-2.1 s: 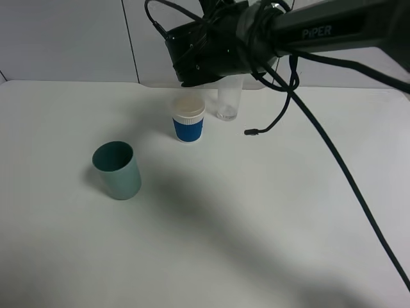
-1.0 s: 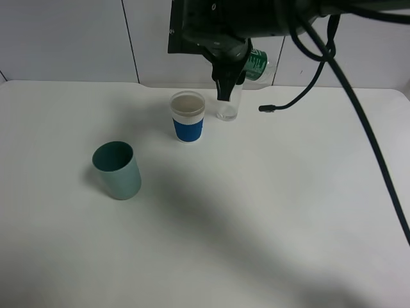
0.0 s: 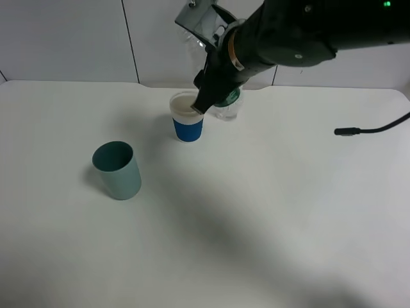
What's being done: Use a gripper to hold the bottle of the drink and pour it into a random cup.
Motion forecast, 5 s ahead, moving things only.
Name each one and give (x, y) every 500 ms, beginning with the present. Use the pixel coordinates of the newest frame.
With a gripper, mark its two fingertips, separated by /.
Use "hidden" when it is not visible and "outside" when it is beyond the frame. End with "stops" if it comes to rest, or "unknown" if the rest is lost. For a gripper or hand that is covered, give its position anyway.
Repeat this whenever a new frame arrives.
clear plastic bottle with green label: (213, 81) (202, 117) (198, 133) (222, 141) (237, 145) (240, 148) (237, 147) (236, 146) (237, 148) stops
black robot gripper: (208, 101)/(231, 78) (192, 129)/(216, 116) (188, 149)/(207, 125) (209, 157)/(226, 132) (224, 159)/(241, 136) (227, 161)/(244, 139) (225, 162)/(242, 138) (221, 162)/(240, 135) (220, 158)/(246, 129) (228, 142)/(258, 115) (250, 110)/(287, 85)

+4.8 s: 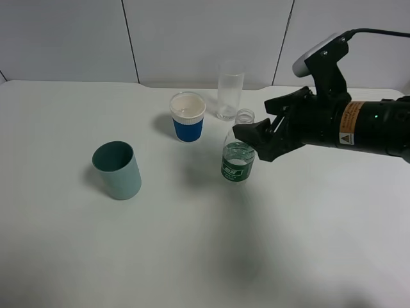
black robot gripper: (233, 128)/(265, 103) (276, 82)/(320, 58) (302, 54)/(354, 31) outside outside outside outside outside outside outside outside

